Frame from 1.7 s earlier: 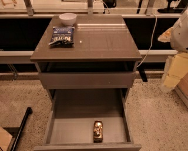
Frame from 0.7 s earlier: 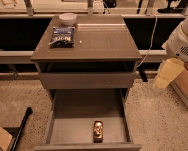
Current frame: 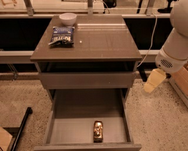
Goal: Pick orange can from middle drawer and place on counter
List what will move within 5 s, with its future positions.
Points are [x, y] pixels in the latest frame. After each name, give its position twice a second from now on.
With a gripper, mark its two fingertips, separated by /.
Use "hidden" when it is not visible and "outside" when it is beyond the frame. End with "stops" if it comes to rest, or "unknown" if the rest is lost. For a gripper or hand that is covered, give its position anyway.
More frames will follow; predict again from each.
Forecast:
robot gripper with yellow fingers: [145, 93]/[167, 63] [141, 94]/[167, 71] [134, 94]/[165, 78] [125, 93]/[159, 84] [115, 94]/[148, 89] [105, 96]/[139, 94] [99, 100]/[131, 102] [98, 101]/[130, 103] [94, 104]/[125, 108] [90, 107]/[120, 112] [88, 111]/[117, 116]

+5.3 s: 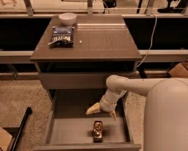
orange can: [98, 132] [98, 132] [98, 132] [99, 132] [100, 133] [101, 131] [103, 127] [109, 114] [115, 102] [124, 85] [130, 72]
robot gripper with yellow fingers: [87, 113]/[115, 120] [86, 116]/[113, 124] [86, 120]/[112, 128] [89, 125]/[111, 132] [95, 132]/[106, 134] [96, 128]/[107, 132] [99, 122]/[109, 127] [104, 110]/[114, 115] [110, 98]/[119, 102] [119, 82]/[127, 85] [124, 69]/[133, 71]

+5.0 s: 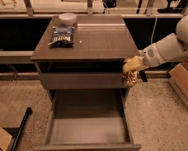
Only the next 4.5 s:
orange can: [130, 72] [129, 66] [127, 60] [123, 47] [118, 38] [114, 34] [111, 35] [109, 36] [107, 37] [106, 37]
robot gripper with yellow fingers: [124, 69]/[133, 71] [123, 64]/[131, 65] [121, 58]/[129, 57] [116, 46]/[124, 45] [112, 38]/[119, 36] [108, 34]/[115, 32] [105, 35]/[112, 32] [103, 35]/[109, 32] [101, 36]/[107, 32] [99, 37]/[106, 32]

